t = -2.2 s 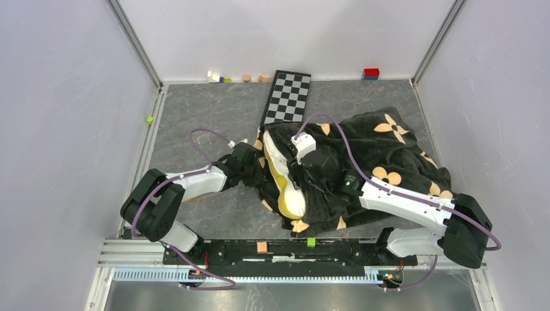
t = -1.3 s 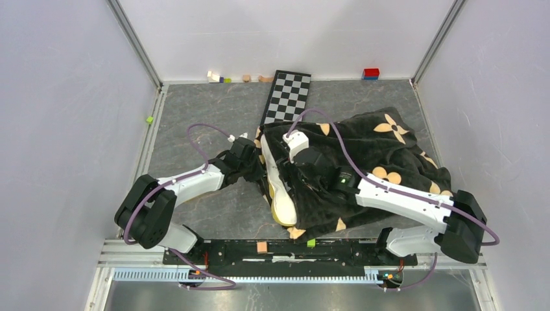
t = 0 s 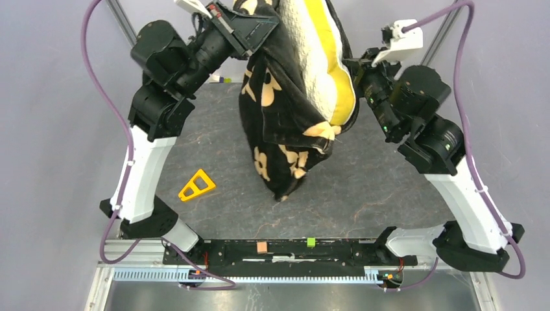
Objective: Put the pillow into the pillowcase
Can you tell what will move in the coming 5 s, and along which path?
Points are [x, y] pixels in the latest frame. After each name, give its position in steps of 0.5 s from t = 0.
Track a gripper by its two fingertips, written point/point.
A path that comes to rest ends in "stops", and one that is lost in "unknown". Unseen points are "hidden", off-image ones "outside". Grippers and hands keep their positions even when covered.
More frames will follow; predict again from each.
white and yellow pillow: [306, 79] [296, 90] [291, 95] [290, 96] [295, 96] [300, 96] [303, 96] [303, 96] [304, 96] [306, 95] [316, 83]
black pillowcase with tan flowers: [290, 93] [285, 111] [283, 116] [283, 117] [285, 116] [287, 116] [289, 117] [289, 117] [289, 117] [291, 116] [308, 102]
robot's left gripper: [278, 19]/[278, 19] [261, 42]/[261, 42] [236, 54]/[236, 54] [238, 55]/[238, 55] [239, 56]/[239, 56] [243, 63]/[243, 63] [244, 64]/[244, 64] [244, 64]/[244, 64] [243, 64]/[243, 64] [242, 64]/[242, 64] [284, 13]/[284, 13]
robot's right gripper: [347, 58]/[347, 58] [319, 75]/[324, 74] [300, 82]/[316, 77] [307, 80]/[320, 77] [320, 81]/[332, 80] [328, 68]/[343, 67] [335, 74]/[352, 74] [332, 73]/[347, 73] [336, 79]/[347, 78] [344, 81]/[347, 81] [353, 34]/[353, 34]

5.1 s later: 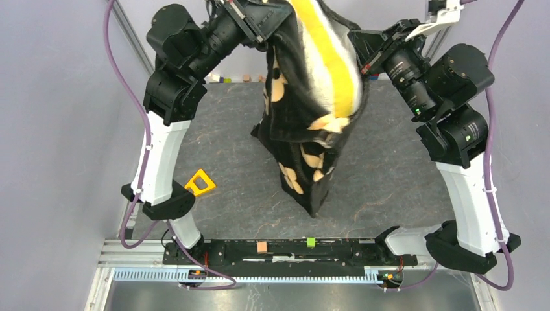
white and yellow pillow: [318, 82] [320, 68] [330, 71] [337, 122] [304, 155] [315, 156] [328, 155] hidden hidden hidden hidden
black pillowcase with tan flowers: [310, 100] [316, 91] [328, 89] [339, 133] [305, 161] [317, 157] [331, 153] [317, 149] [318, 151] [322, 154] [335, 155]
robot's left gripper: [286, 6]/[286, 6] [332, 36]/[332, 36] [329, 10]/[329, 10] [295, 10]/[295, 10] [243, 122]/[243, 122] [284, 146]/[284, 146] [246, 148]/[246, 148] [232, 131]/[245, 125] [238, 131]/[255, 124] [272, 163]/[272, 163] [279, 163]/[283, 163]
robot's right gripper: [353, 30]/[353, 30] [379, 3]/[379, 3] outside outside [255, 91]/[255, 91] [278, 89]/[278, 89] [280, 145]/[280, 145] [244, 126]/[245, 126] [290, 114]/[309, 110] [346, 154]/[367, 159] [330, 156]/[353, 155]

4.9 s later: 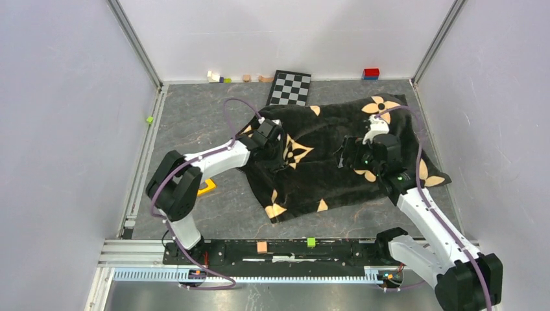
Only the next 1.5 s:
robot's left gripper: [282, 166]/[284, 166] [248, 144]/[270, 140] [235, 139]/[257, 135] [229, 140]/[253, 137]
robot's right gripper: [335, 154]/[357, 154] [305, 164]/[327, 156] [307, 156]/[330, 148] [307, 155]/[331, 147]

